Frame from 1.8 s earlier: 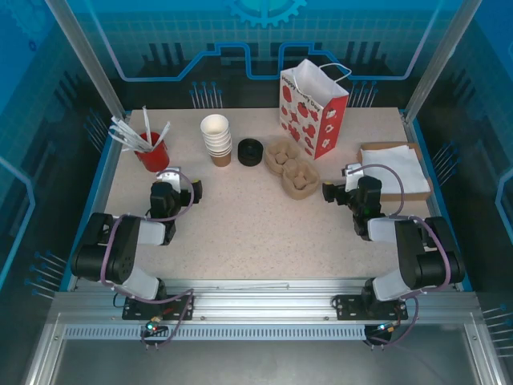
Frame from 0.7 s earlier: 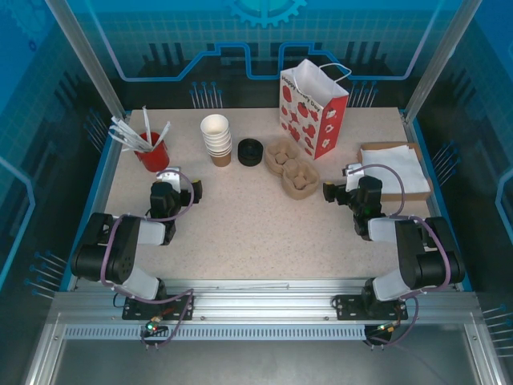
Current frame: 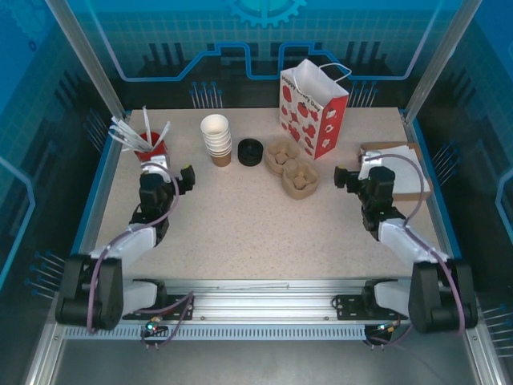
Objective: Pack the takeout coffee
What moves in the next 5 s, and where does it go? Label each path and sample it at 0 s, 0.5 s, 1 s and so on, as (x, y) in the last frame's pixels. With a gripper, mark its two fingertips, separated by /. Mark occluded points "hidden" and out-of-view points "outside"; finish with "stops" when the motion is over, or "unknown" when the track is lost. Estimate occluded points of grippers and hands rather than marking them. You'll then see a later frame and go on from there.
robot's left gripper: (157, 170)/(185, 166) (193, 169)/(213, 165) (211, 157)/(234, 158) (194, 123)/(208, 120) (199, 124)/(207, 123) (198, 125)/(206, 124) (197, 126)/(202, 125) (197, 127)/(202, 126) (198, 125)/(201, 125) (199, 123)/(200, 123) (192, 105)/(192, 105)
robot's right gripper: (342, 167)/(371, 167) (336, 161)/(364, 162) (282, 169)/(304, 159) (254, 156)/(274, 145) (246, 153)/(265, 143) (246, 153)/(265, 144) (246, 154)/(265, 144) (246, 156)/(265, 146) (246, 156)/(265, 147) (246, 158)/(265, 149) (250, 155)/(270, 144)

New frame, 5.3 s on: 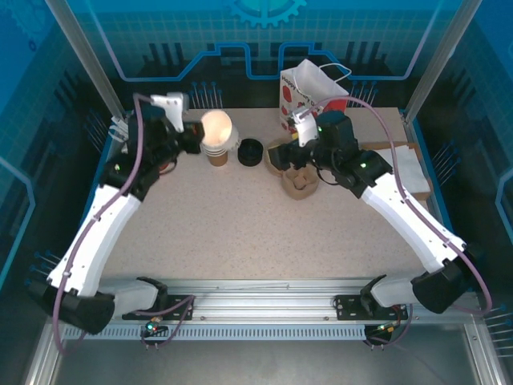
white paper cup: (220, 131) (252, 206) (257, 213) stops
robot's left gripper: (200, 125)/(201, 125) (237, 197)/(238, 197) (244, 203)/(245, 203) (242, 205)/(249, 207) (235, 166)/(249, 168) (236, 148)/(250, 149) (236, 141)/(249, 144) (236, 137)/(248, 141) (233, 138)/(244, 141) (235, 143)/(243, 145) (237, 141)/(243, 143)
robot's right gripper: (271, 150)/(293, 138) (283, 166)/(304, 156) (283, 169)/(305, 159) (283, 169)/(304, 160) (283, 168)/(305, 159) (282, 168)/(304, 158) (282, 168)/(303, 159) stops

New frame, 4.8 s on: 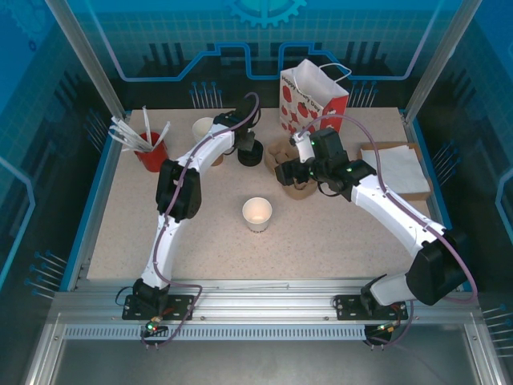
black plastic lid: (250, 149) (250, 149) (250, 149) (250, 149) (250, 147) (250, 140) (251, 137) (248, 167) (253, 167) (256, 154) (255, 146)
robot's left gripper: (237, 141)/(243, 143) (236, 141)/(243, 143) (237, 142)/(243, 144) (236, 143)/(241, 145) (237, 142)/(241, 143) (237, 139)/(240, 140) (236, 125)/(239, 126) (233, 166)/(236, 167) (243, 170)/(246, 170) (252, 156)/(254, 155) (254, 151)/(254, 149)
robot's right gripper: (279, 169)/(300, 160) (279, 169)/(300, 160) (279, 169)/(300, 160) (279, 169)/(300, 160) (279, 169)/(299, 160) (278, 169)/(299, 160) (284, 166)/(306, 157) (285, 181)/(305, 171) (275, 178)/(289, 169) (269, 157)/(276, 143) (261, 158)/(266, 142)

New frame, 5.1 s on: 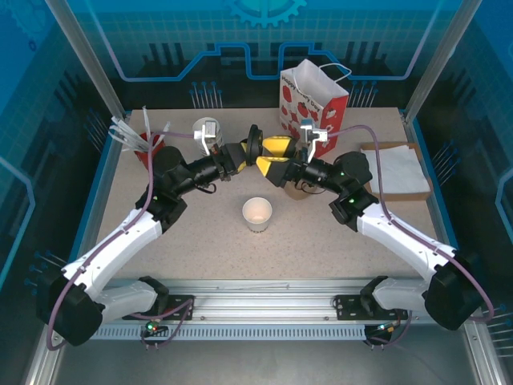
black plastic lid: (254, 145) (256, 145) (256, 146) (256, 146) (256, 146) (261, 148) (274, 152) (267, 178) (257, 203) (256, 209) (256, 210)
robot's left gripper: (254, 150)/(255, 148) (258, 150)/(258, 149) (258, 151)/(258, 149) (259, 151)/(259, 150) (259, 151)/(259, 149) (260, 155)/(260, 152) (255, 162)/(256, 154) (211, 176)/(224, 168) (195, 183)/(212, 177) stops
robot's right gripper: (259, 159)/(264, 142) (258, 157)/(263, 141) (259, 159)/(266, 141) (258, 159)/(265, 142) (256, 158)/(264, 142) (257, 156)/(264, 144) (275, 149)/(285, 141) (264, 190)/(278, 181) (251, 209)/(263, 198) (254, 213)/(266, 202) (253, 214)/(265, 202)

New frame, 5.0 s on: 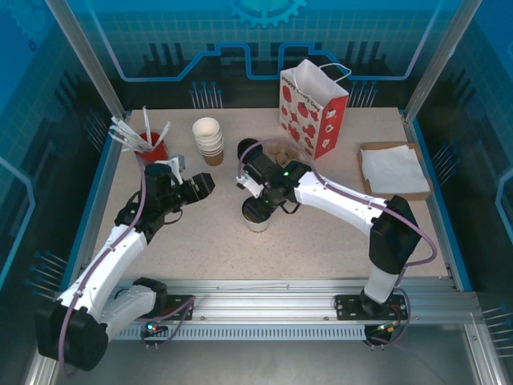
robot's left gripper: (194, 186)/(211, 179) (195, 187)/(212, 181) (197, 188)/(214, 182) (202, 197)/(218, 191) (203, 199)/(220, 194) (215, 201)/(231, 197) (234, 210)/(248, 208) (238, 208)/(248, 207) (234, 200)/(249, 198) (225, 188)/(240, 185) (217, 186)/(233, 183)
robot's right gripper: (253, 214)/(265, 202) (252, 216)/(264, 203) (254, 216)/(265, 204) (253, 215)/(265, 203) (250, 216)/(266, 200) (258, 210)/(276, 195) (265, 211)/(279, 202) (262, 208)/(273, 202) (261, 201)/(276, 194) (260, 209)/(276, 205) (251, 210)/(265, 207)

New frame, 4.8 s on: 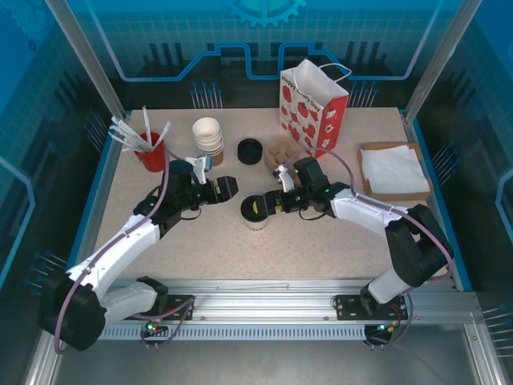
white paper cup: (255, 213) (244, 217) stops
black plastic lid: (255, 209) (244, 212) stops
brown pulp cup carrier: (292, 166) (292, 166) (292, 166) (292, 166) (292, 166) (292, 166) (292, 166) (295, 159) (298, 183) (294, 228) (287, 233)
robot's right gripper: (255, 207)/(270, 205) (243, 212)/(257, 210) (270, 179)/(289, 171) (284, 166)/(298, 158) (287, 164)/(298, 157) (287, 167)/(297, 161) (288, 166)/(296, 162) (289, 161)/(297, 156) (288, 186)/(296, 180) (286, 229)/(294, 224) (279, 222)/(295, 213)

